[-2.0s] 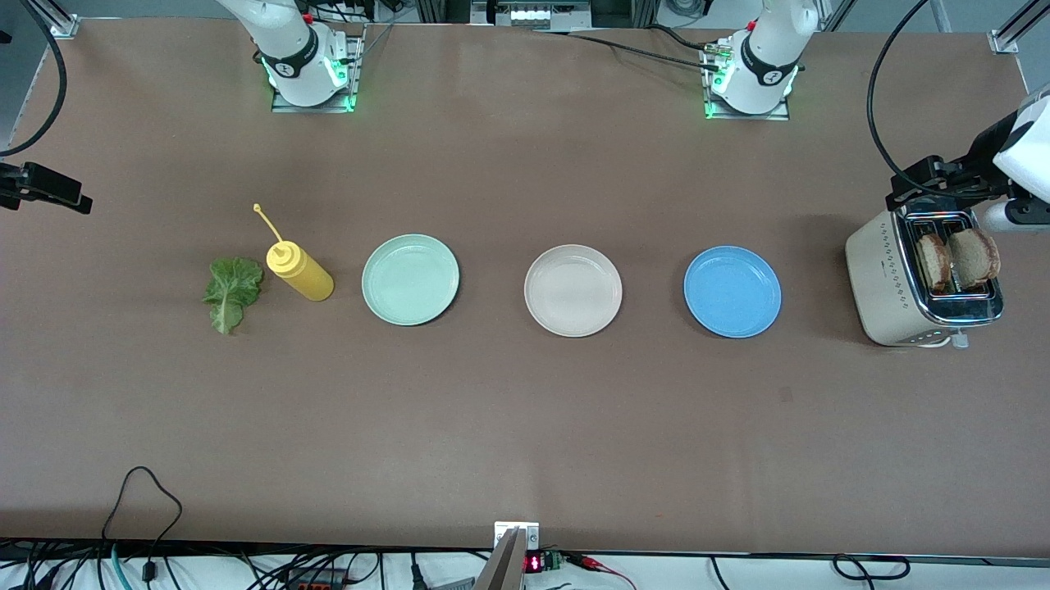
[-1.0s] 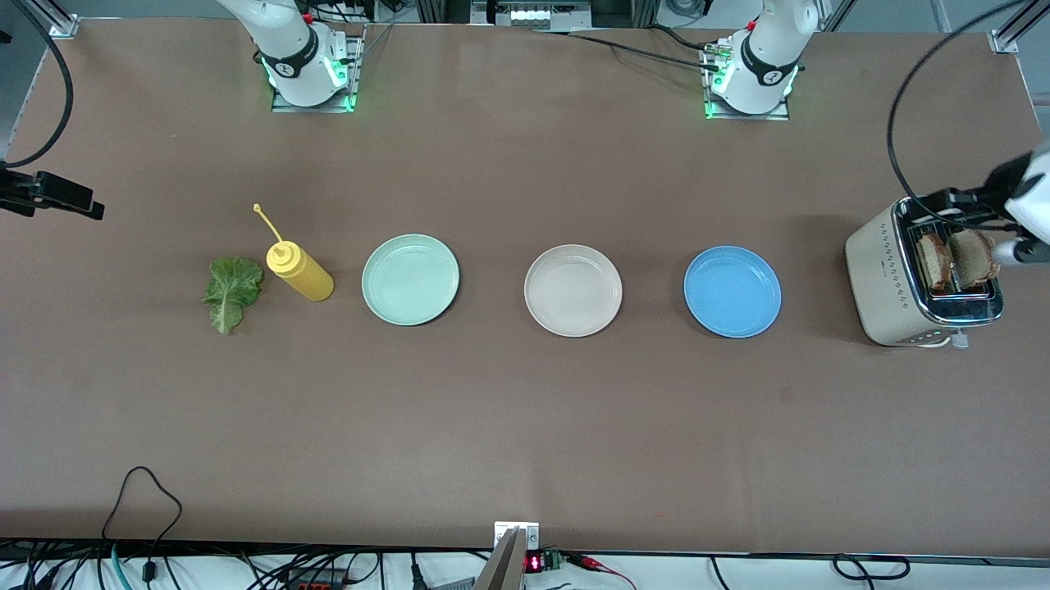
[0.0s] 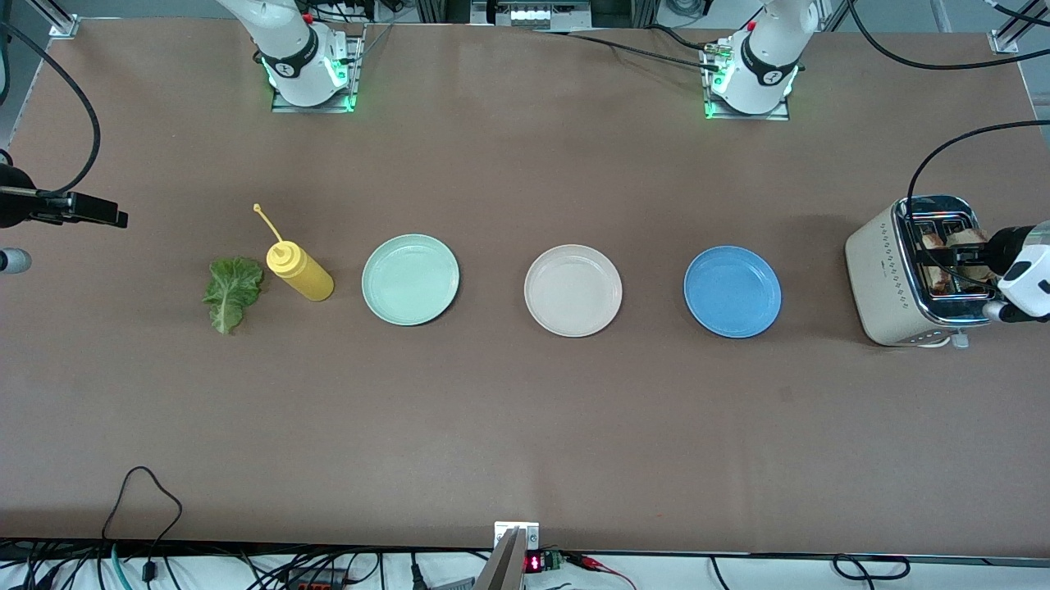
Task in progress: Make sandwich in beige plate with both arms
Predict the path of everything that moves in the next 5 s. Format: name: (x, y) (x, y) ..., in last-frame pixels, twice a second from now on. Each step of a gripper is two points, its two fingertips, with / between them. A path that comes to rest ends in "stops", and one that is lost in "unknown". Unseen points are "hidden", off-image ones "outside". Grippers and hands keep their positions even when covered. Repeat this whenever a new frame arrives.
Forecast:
bread slice: (932, 262) (932, 262) (932, 262) (932, 262) (942, 252) (912, 237) (829, 226) (731, 234) (646, 255) (598, 271) (565, 283)
robot's left gripper: (919, 256)/(969, 252) (917, 257)/(955, 254) (919, 257)/(949, 253) (930, 255)/(935, 255) (955, 243)/(959, 243) (967, 214)/(971, 213) (863, 203)/(867, 204) (740, 206)/(744, 208) (653, 239)/(657, 240) (605, 255)/(608, 256) (568, 267)/(570, 268)
robot's right gripper: (64, 219)/(123, 221) (65, 217)/(124, 220) (67, 215)/(126, 217) (69, 212)/(127, 215) (69, 212)/(127, 214) (69, 211)/(127, 214) (68, 211)/(126, 214) (84, 221)/(140, 221) (117, 247)/(161, 240) stops

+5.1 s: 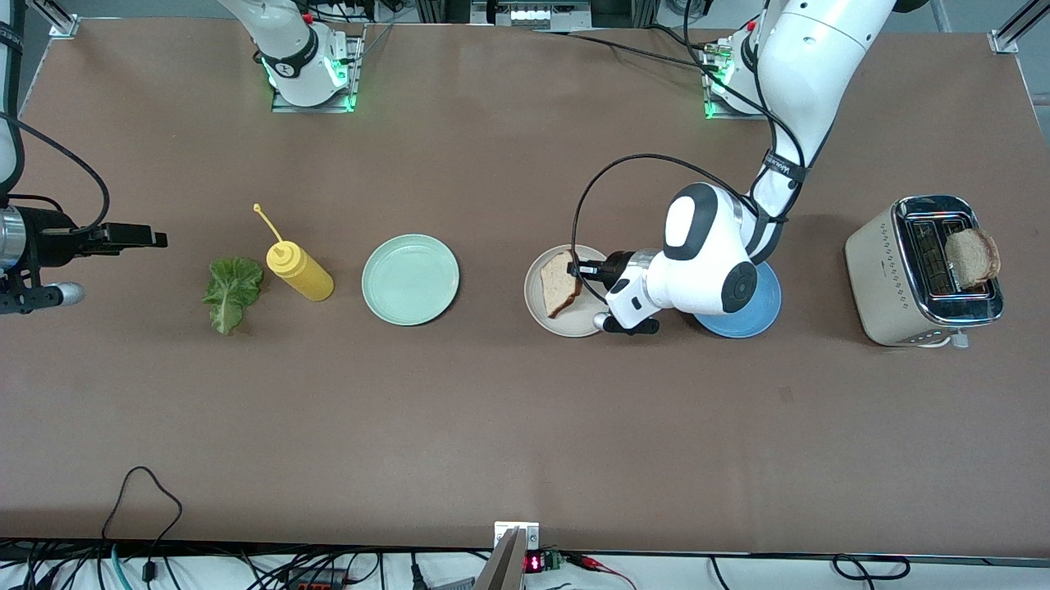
bread slice: (559, 285) (559, 282) (560, 280) (573, 291) (588, 295) stops
robot's left gripper: (567, 267)/(570, 267) (563, 262)/(565, 262) (569, 265)/(571, 265) (592, 280)/(597, 280) (601, 280)/(621, 280) (607, 265)/(637, 267) (714, 270)/(754, 274) (823, 276)/(877, 280) (893, 268)/(959, 271) (904, 234)/(971, 234) (902, 239)/(968, 238)
robot's right gripper: (120, 248)/(164, 241) (127, 246)/(171, 238) (121, 246)/(166, 239) (91, 232)/(141, 229) (91, 229)/(143, 230) (97, 226)/(149, 227) (96, 230)/(146, 227) (122, 241)/(164, 223) (149, 241)/(181, 211) (184, 259)/(204, 218) (219, 277)/(230, 233)

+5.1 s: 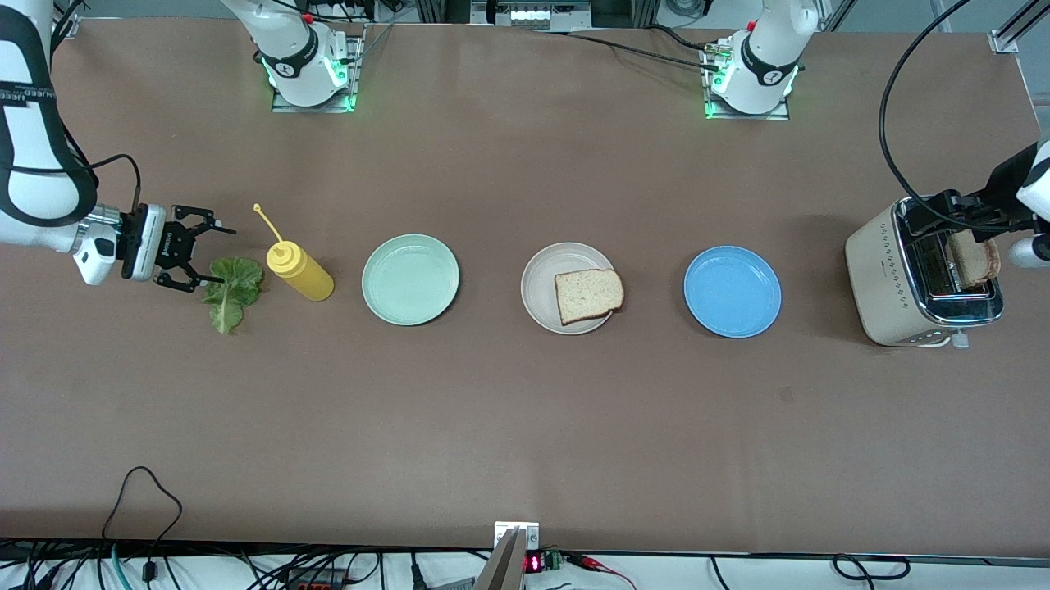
yellow mustard bottle: (299, 270) (299, 270) (299, 270) (299, 270) (299, 270) (300, 271) (301, 274) (300, 278) (293, 287) (327, 290) (378, 289)
robot's right gripper: (223, 279)/(233, 235) (241, 292)/(253, 248) (255, 292)/(267, 249) (268, 288)/(278, 246) (276, 288)/(285, 247) (294, 297)/(305, 256) (300, 295)/(309, 261) (303, 291)/(309, 267) (293, 303)/(300, 279) (310, 306)/(319, 280) (371, 307)/(382, 282)

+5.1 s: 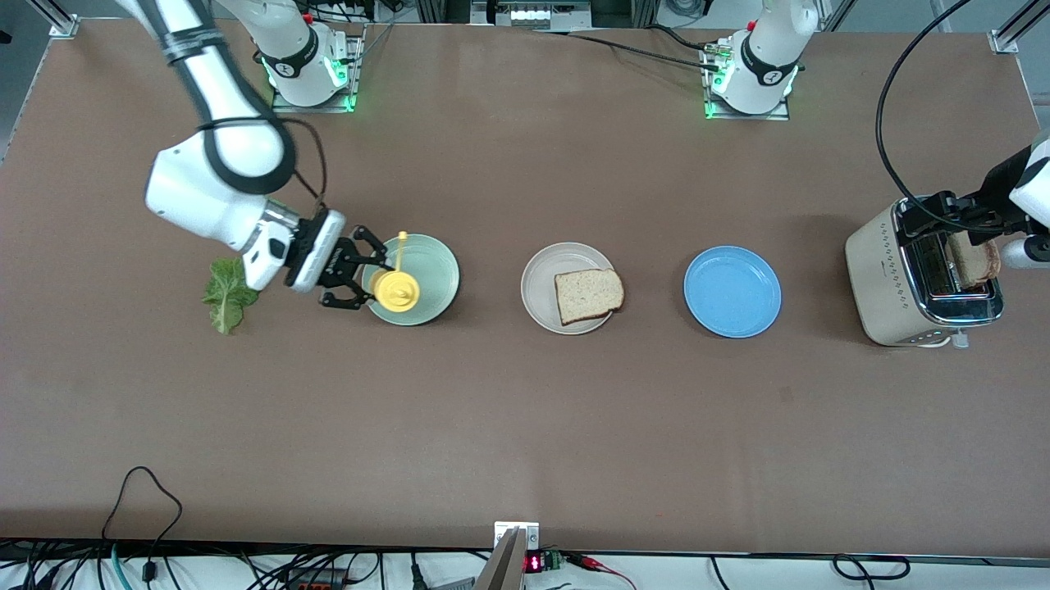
yellow mustard bottle: (394, 288) (426, 270) (482, 244) (508, 259) (531, 272) (529, 273) (523, 266) (517, 260) (507, 257) (443, 277) (350, 282)
robot's right gripper: (388, 303)/(400, 277) (416, 282)/(430, 258) (463, 253)/(478, 232) (497, 264)/(512, 244) (522, 283)/(537, 265) (519, 285)/(532, 268) (509, 272)/(520, 256) (508, 261)/(518, 245) (500, 266)/(511, 250) (429, 289)/(445, 271) (334, 288)/(348, 266)

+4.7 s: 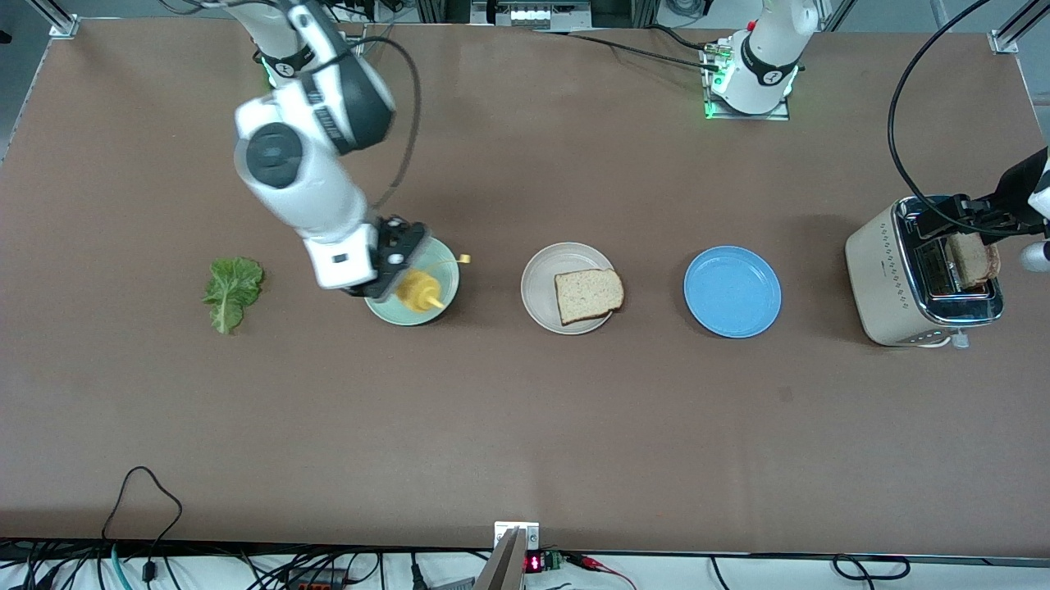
yellow mustard bottle: (410, 285) (314, 280) (285, 280) (283, 285) (299, 287) (303, 288) (302, 288) (300, 287) (297, 285) stops
robot's right gripper: (390, 288)/(405, 268) (296, 289)/(307, 266) (279, 292)/(287, 269) (284, 298)/(291, 276) (303, 299)/(309, 278) (306, 300)/(312, 279) (305, 300)/(311, 279) (306, 300)/(312, 279) (301, 307)/(310, 272) (285, 308)/(297, 269) (280, 307)/(293, 265)

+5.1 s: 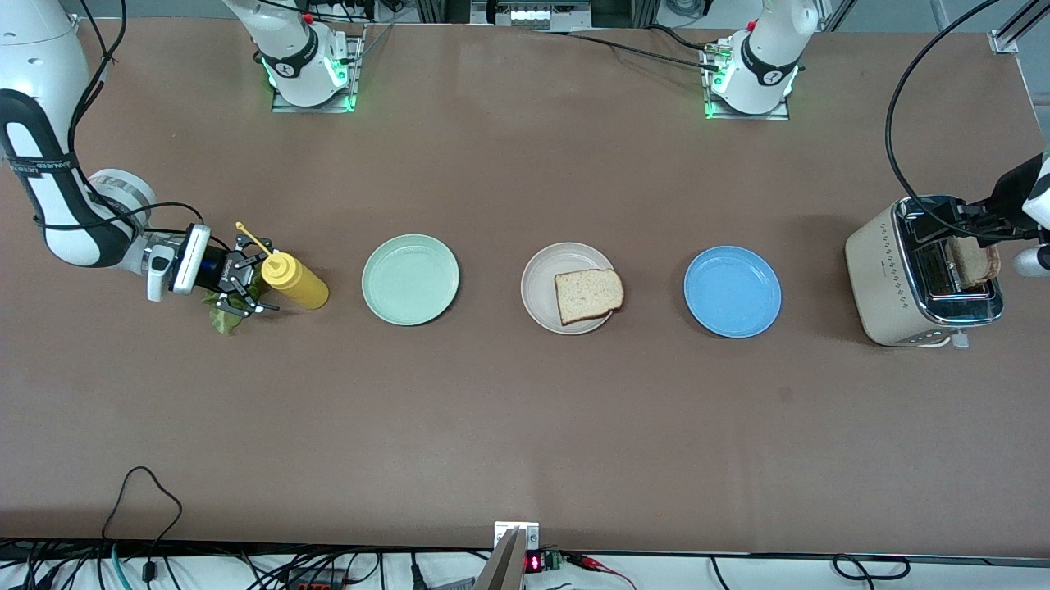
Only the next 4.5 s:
robot's right gripper: (280, 307)/(293, 264) (272, 302)/(284, 260) (260, 295)/(271, 253) (210, 292)/(225, 249) (146, 283)/(170, 243) (112, 265)/(149, 246) (133, 261)/(176, 269) (153, 275)/(195, 292) (169, 290)/(210, 304) (183, 301)/(224, 311)

